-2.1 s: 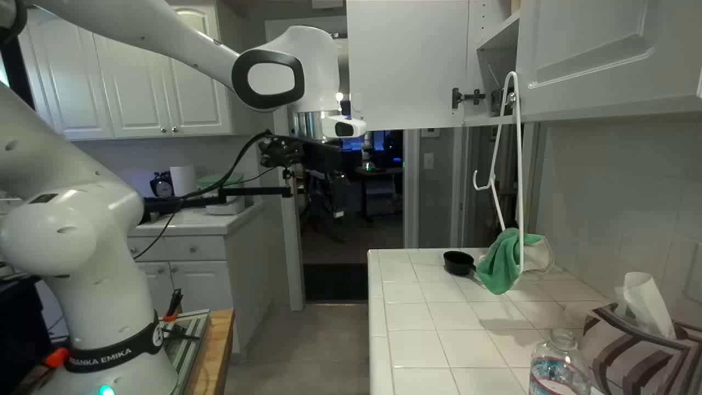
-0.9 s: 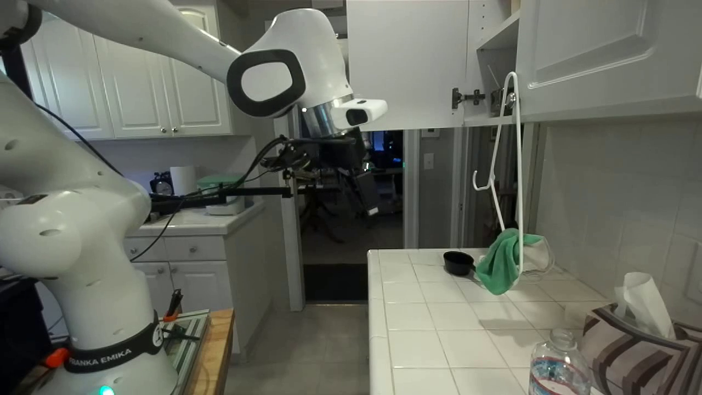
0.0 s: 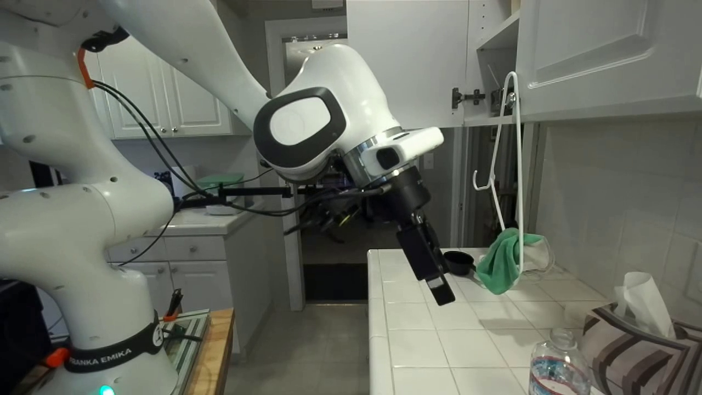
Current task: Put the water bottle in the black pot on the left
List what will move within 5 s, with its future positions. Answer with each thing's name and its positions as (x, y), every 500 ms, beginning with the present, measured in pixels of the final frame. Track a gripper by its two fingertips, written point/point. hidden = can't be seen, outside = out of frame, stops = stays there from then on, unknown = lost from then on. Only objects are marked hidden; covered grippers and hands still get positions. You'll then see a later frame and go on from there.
gripper: (449, 302)/(445, 276) (466, 289)/(465, 262) (473, 278)/(481, 253) (471, 302)/(494, 282) (475, 337)/(512, 319) (487, 340)/(537, 323) (506, 334)/(555, 319) (523, 345)/(573, 331) (535, 352)/(582, 339) (544, 354)/(584, 342) (561, 353)/(579, 348)

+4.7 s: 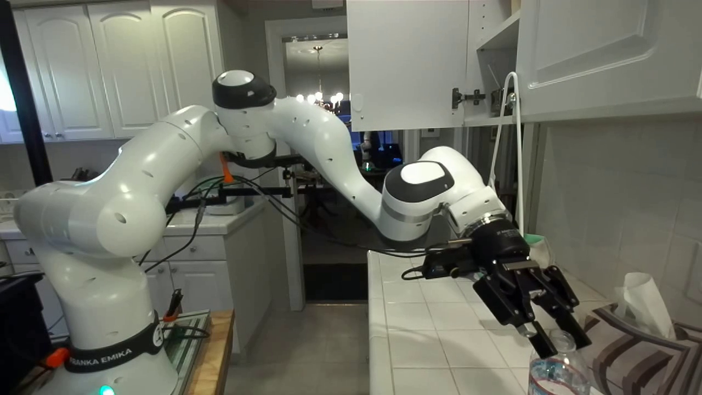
clear plastic water bottle: (560, 385) (554, 387) (554, 387) (554, 387) (554, 387) (554, 384) (555, 363) (527, 337) (489, 310) (452, 285) (433, 276)
gripper: (551, 354)/(583, 345) (562, 352)/(578, 348) (555, 352)/(581, 345) (541, 346)/(584, 335) (549, 349)/(578, 341) (557, 344)/(573, 340) (560, 322)/(574, 318) (519, 263)/(524, 259) (473, 241)/(472, 238) (454, 234)/(448, 230) (438, 231)/(430, 229)

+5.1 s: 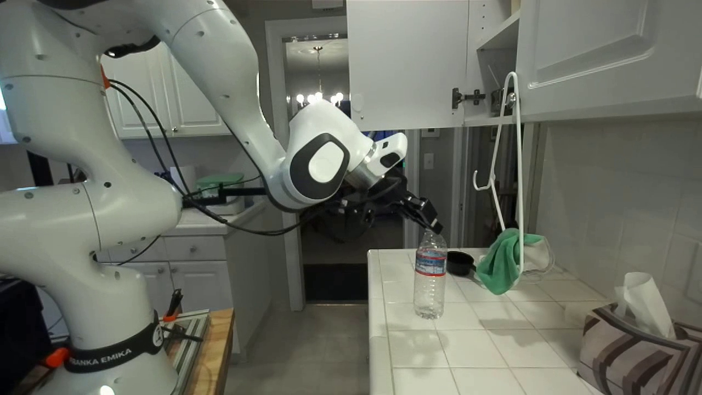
clear plastic water bottle: (430, 274) (432, 277) (447, 243) (452, 217) (459, 218) (459, 224) (459, 230) (460, 238) (461, 249) (463, 260) (467, 260)
gripper: (439, 231)/(430, 229) (442, 233)/(433, 231) (456, 196)/(446, 198) (454, 176)/(444, 179) (457, 180)/(447, 185) (458, 185)/(449, 190) (453, 196)/(444, 200) (458, 202)/(449, 206) (459, 212)/(450, 216) (457, 223)/(447, 227) (462, 222)/(452, 226)

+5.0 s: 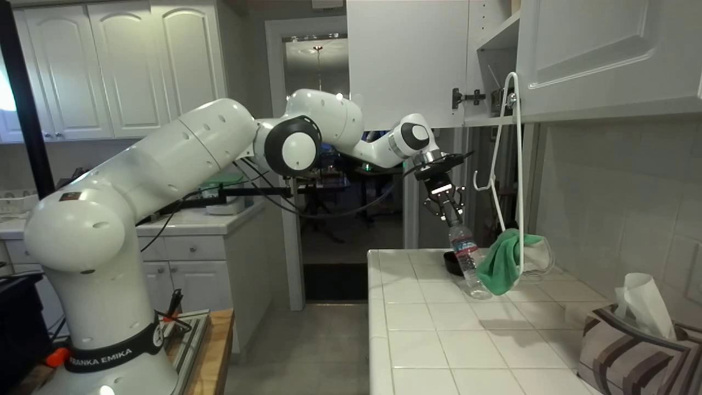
clear plastic water bottle: (467, 260) (474, 248) (469, 251) (467, 247) (464, 243) (462, 234) (463, 223) (459, 214) (454, 217) (454, 221) (454, 225)
gripper: (462, 222)/(452, 226) (469, 217)/(460, 221) (463, 217)/(454, 221) (460, 218)/(450, 221) (460, 211)/(451, 215) (461, 204)/(452, 207) (463, 194)/(454, 198) (456, 182)/(448, 185) (454, 187)/(445, 190) (456, 192)/(447, 194) (456, 199)/(447, 200)

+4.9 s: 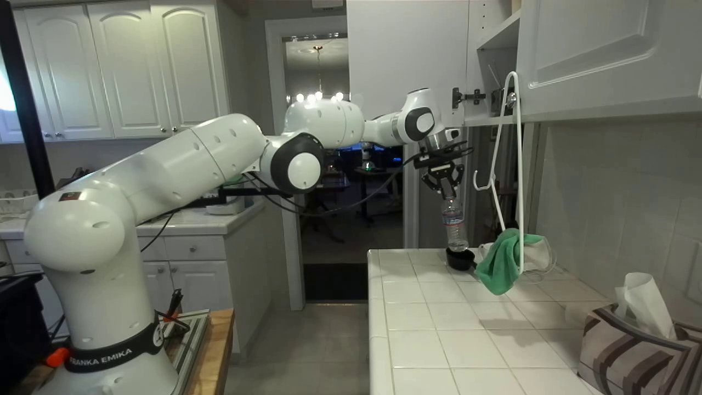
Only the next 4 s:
gripper: (456, 196)/(447, 198) (458, 206)/(449, 208) (461, 211)/(449, 212) (468, 206)/(443, 207) (464, 187)/(438, 189) (442, 204)/(419, 202) (418, 212)/(402, 208) (419, 212)/(403, 208) (426, 209)/(406, 209)

